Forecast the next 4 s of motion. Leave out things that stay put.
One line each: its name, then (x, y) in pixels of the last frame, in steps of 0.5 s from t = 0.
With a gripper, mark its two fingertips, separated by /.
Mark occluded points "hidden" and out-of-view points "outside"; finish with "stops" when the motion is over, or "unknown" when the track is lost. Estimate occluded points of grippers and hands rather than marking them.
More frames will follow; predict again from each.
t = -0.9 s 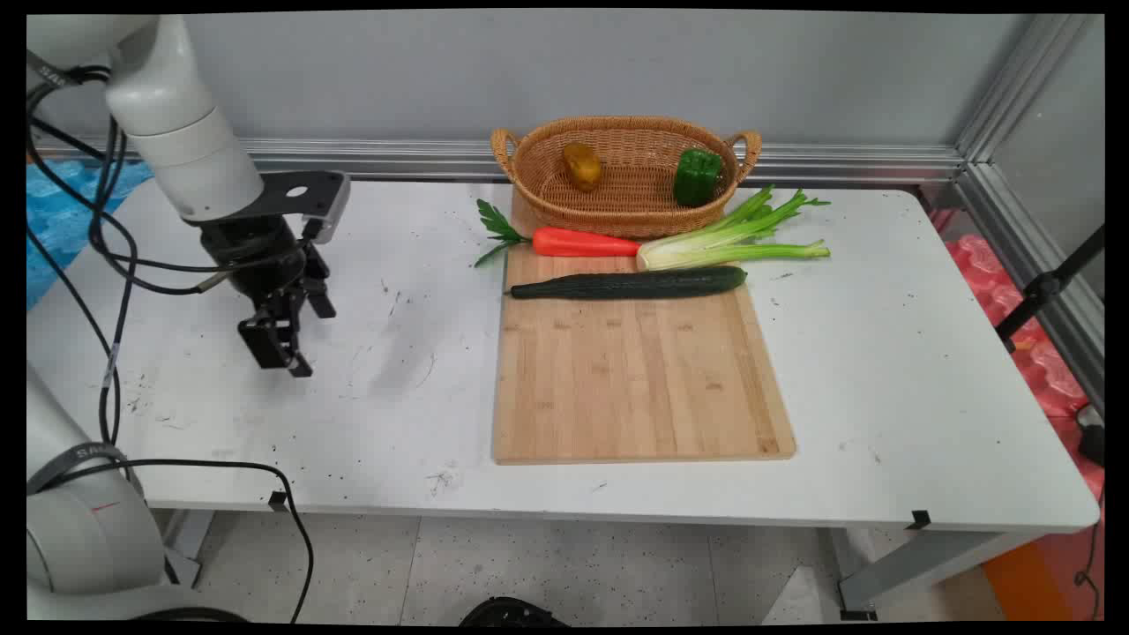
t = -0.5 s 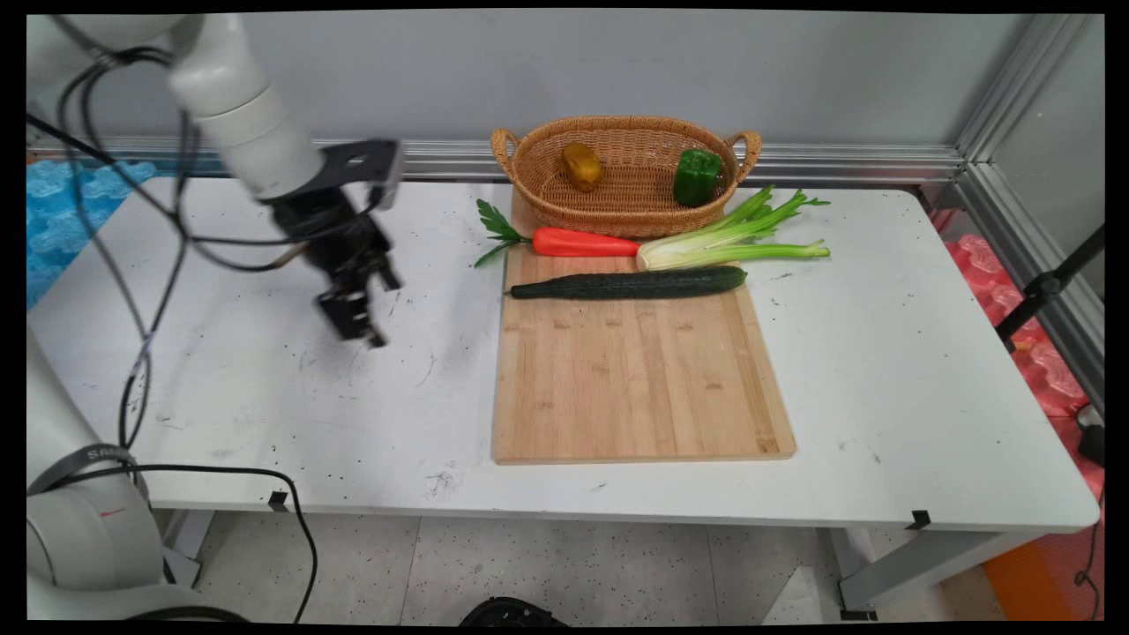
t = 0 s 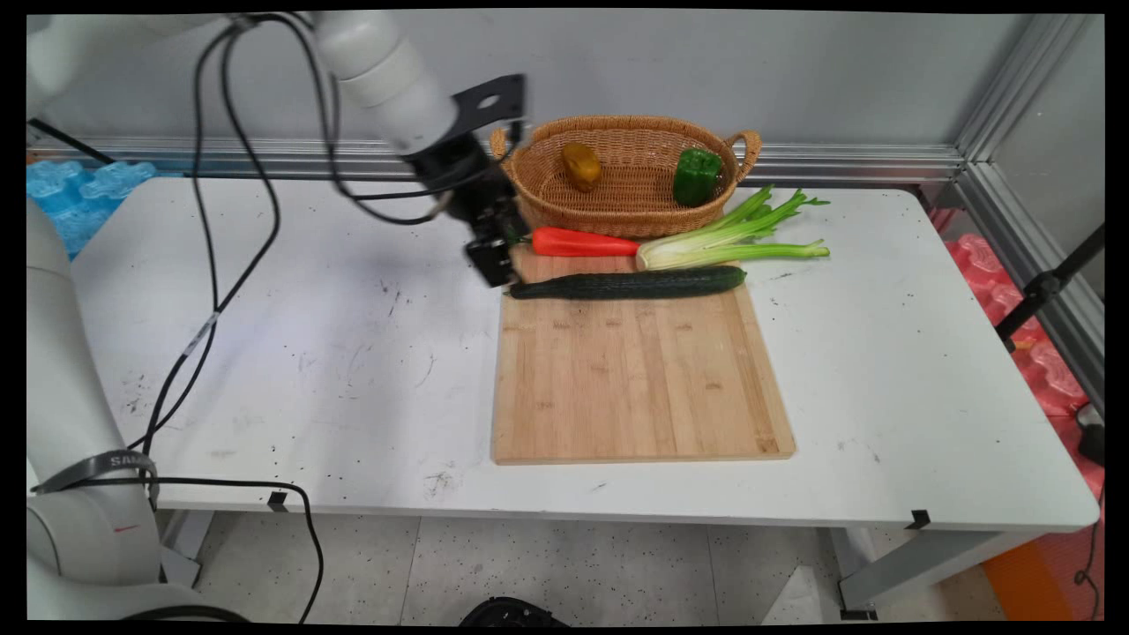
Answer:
dark green cucumber: (632, 284) (632, 284) (632, 284) (632, 284) (634, 284) (645, 278) (655, 233) (643, 178) (645, 166)
black robot gripper: (513, 284)/(527, 240) (559, 287)/(570, 242) (605, 290)/(613, 245) (624, 302)/(627, 260) (633, 301)/(632, 274) (645, 294)/(643, 271) (655, 249)/(653, 228) (642, 194)/(639, 175) (643, 181)/(640, 162)

